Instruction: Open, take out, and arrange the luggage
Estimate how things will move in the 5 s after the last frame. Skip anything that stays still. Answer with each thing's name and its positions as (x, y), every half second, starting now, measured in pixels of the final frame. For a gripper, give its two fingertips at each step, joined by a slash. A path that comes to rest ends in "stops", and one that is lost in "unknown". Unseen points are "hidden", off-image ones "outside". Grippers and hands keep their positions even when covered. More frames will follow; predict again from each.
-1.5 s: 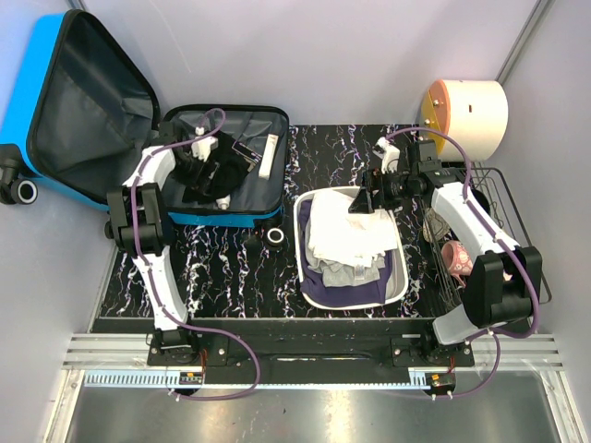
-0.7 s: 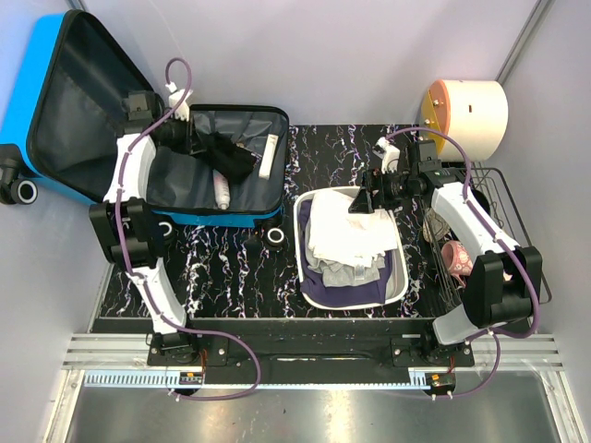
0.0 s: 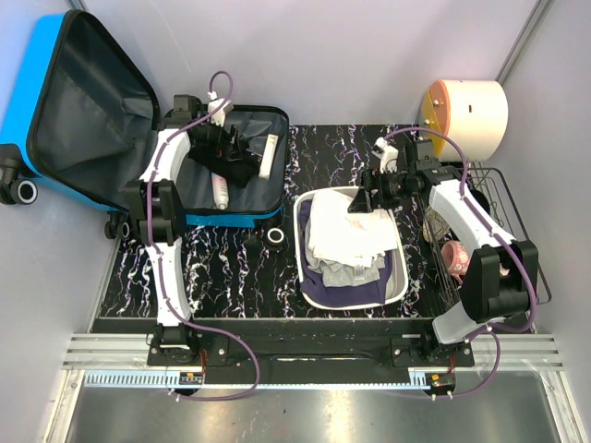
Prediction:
black garment with label: (224, 161) (225, 159) (226, 158) (226, 157) (223, 152) (227, 157) (245, 177) (302, 204) (353, 215) (357, 232) (350, 248)
left gripper: (240, 159)/(242, 151) (241, 167)/(244, 161) (241, 176)/(246, 170) (242, 184)/(247, 179) (244, 167)/(249, 162) (242, 157)/(245, 152) (239, 173)/(241, 169) (299, 192)/(299, 188) (344, 204)/(344, 200) (339, 218)/(338, 212) (311, 217)/(306, 208)
right gripper: (347, 211)/(361, 188) (347, 210)/(360, 187) (346, 209)/(359, 186) (345, 208)/(357, 185) (346, 208)/(357, 185) (347, 207)/(360, 184) (349, 208)/(364, 185) (373, 198)/(389, 178) (395, 189)/(412, 172) (381, 204)/(399, 184) (357, 227)/(375, 205)

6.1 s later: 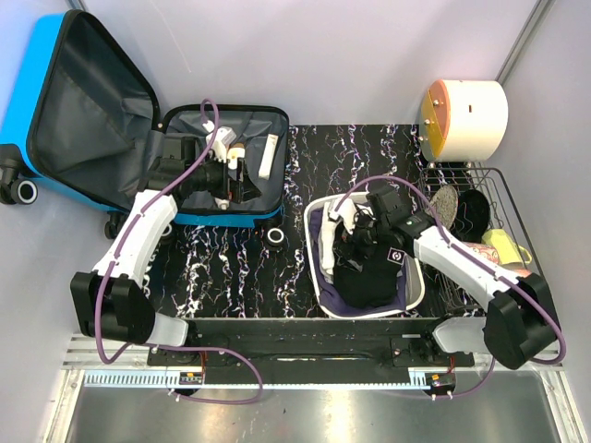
cream round drawer organizer: (464, 121) (464, 121) (464, 121) (464, 121) (463, 121) (463, 121) (463, 121) (462, 121) (456, 120) (431, 122) (400, 129)
grey-green drawer: (424, 146) (424, 146) (424, 146) (424, 146) (424, 146) (424, 146) (424, 146) (423, 146) (418, 144) (396, 146) (367, 152)
yellow drawer: (431, 125) (431, 125) (431, 125) (431, 125) (431, 125) (431, 125) (431, 125) (430, 124) (425, 123) (402, 126) (371, 134)
left gripper: (260, 196)/(249, 181) (260, 173)/(247, 157) (264, 161)/(250, 143) (261, 155)/(245, 137) (260, 152)/(243, 135) (260, 152)/(244, 135) (260, 152)/(244, 135) (260, 152)/(243, 135) (260, 152)/(243, 135) (265, 153)/(250, 135) (276, 155)/(261, 137)
right gripper: (348, 264)/(338, 249) (374, 184)/(362, 169) (435, 112)/(431, 98) (454, 108)/(446, 99) (452, 114)/(443, 106) (452, 114)/(443, 106) (447, 114)/(440, 105) (445, 117)/(438, 109) (444, 117)/(438, 110) (422, 120)/(415, 112) (392, 130)/(384, 121)

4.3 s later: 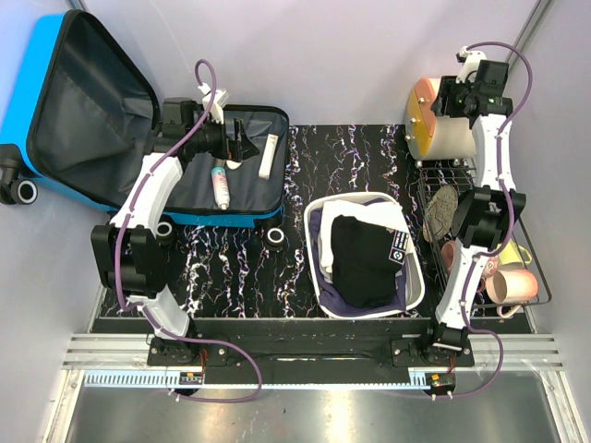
cream round drawer organizer: (449, 119) (406, 127) (391, 131) stops
grey-green drawer: (412, 142) (372, 151) (358, 154) hidden hidden hidden hidden hidden hidden hidden hidden
yellow drawer: (418, 123) (377, 132) (363, 137) (362, 135) stops
left gripper: (260, 152)/(244, 135) (274, 155)/(258, 137) (279, 154)/(264, 137) (266, 156)/(250, 138) (253, 159)/(235, 139) (242, 161)/(222, 140) stops
right gripper: (438, 116)/(431, 109) (399, 126)/(391, 117) (382, 136)/(373, 125) (372, 143)/(365, 134) (362, 150)/(357, 143) (353, 157)/(349, 150) (353, 157)/(349, 150) (353, 157)/(349, 150) (353, 155)/(349, 149) (353, 156)/(349, 150) (349, 158)/(345, 152)

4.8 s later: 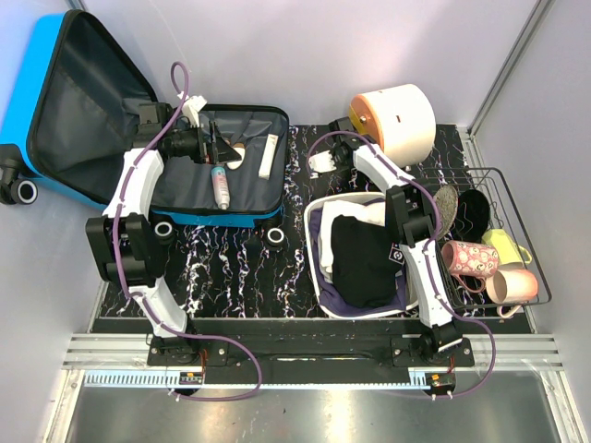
cream round drawer organizer: (393, 127) (386, 127) stops
pink and teal spray bottle: (221, 187) (221, 187) (221, 187) (221, 187) (221, 187) (222, 187) (228, 187) (240, 167) (254, 132) (261, 115) (279, 130)
left gripper: (241, 159)/(221, 138) (241, 159)/(221, 138) (240, 158)/(220, 138) (235, 153)/(215, 132) (226, 162)/(212, 142) (220, 176)/(224, 165) (222, 183)/(237, 179) (233, 164)/(247, 159) (248, 132)/(261, 123) (255, 119)/(270, 106) (243, 125)/(260, 108)
right gripper: (353, 156)/(349, 150) (340, 161)/(336, 155) (332, 163)/(328, 158) (328, 168)/(323, 160) (333, 156)/(320, 144) (339, 140)/(324, 127) (339, 133)/(323, 120) (315, 132)/(305, 119) (274, 129)/(278, 116) (256, 127)/(266, 115) (275, 140)/(285, 133)

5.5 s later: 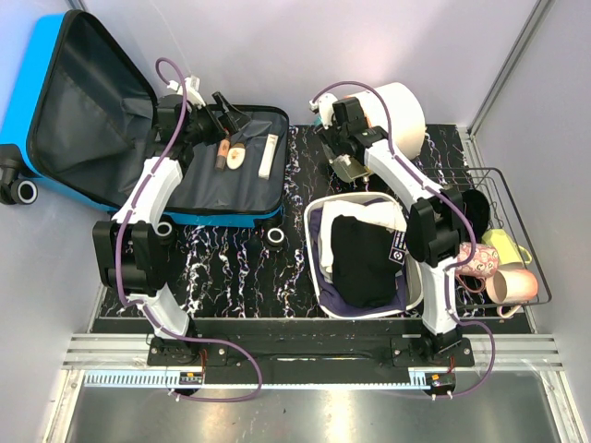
pink and teal spray bottle: (331, 141) (341, 153) (340, 154) (340, 154) hidden hidden hidden hidden hidden hidden hidden
right gripper: (329, 150)/(338, 145) (336, 160)/(346, 154) (328, 155)/(324, 142) (328, 153)/(317, 138) (342, 155)/(336, 146) (339, 166)/(332, 158) (346, 146)/(342, 140) (353, 134)/(348, 130) (356, 133)/(350, 129) (356, 135)/(351, 131) (345, 150)/(337, 147)

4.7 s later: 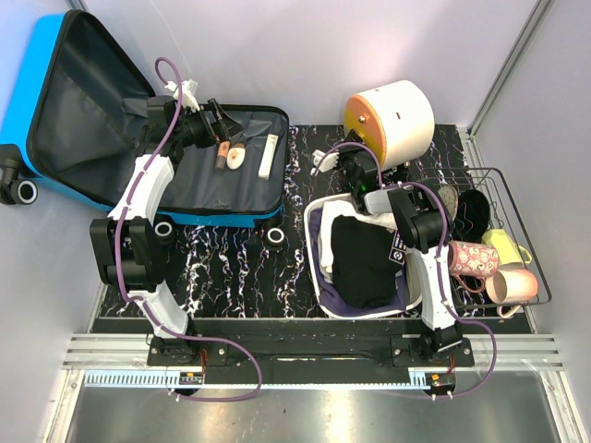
yellow drawer: (362, 135) (362, 136) (363, 134) (364, 132) (363, 132) (360, 133) (352, 136) stops
left gripper: (227, 142)/(243, 127) (227, 142)/(243, 127) (227, 142)/(243, 127) (227, 142)/(243, 127) (227, 142)/(243, 127) (227, 142)/(243, 128) (225, 142)/(241, 129) (236, 148)/(236, 133) (259, 162)/(264, 152) (265, 167)/(277, 163) (260, 165)/(271, 165)
right gripper: (356, 136)/(351, 132) (339, 158)/(330, 154) (358, 138)/(351, 135) (363, 133)/(357, 130) (359, 131)/(354, 128) (349, 134)/(343, 132) (336, 138)/(329, 135) (330, 149)/(319, 144) (329, 149)/(315, 134) (336, 149)/(325, 121) (339, 153)/(331, 120)

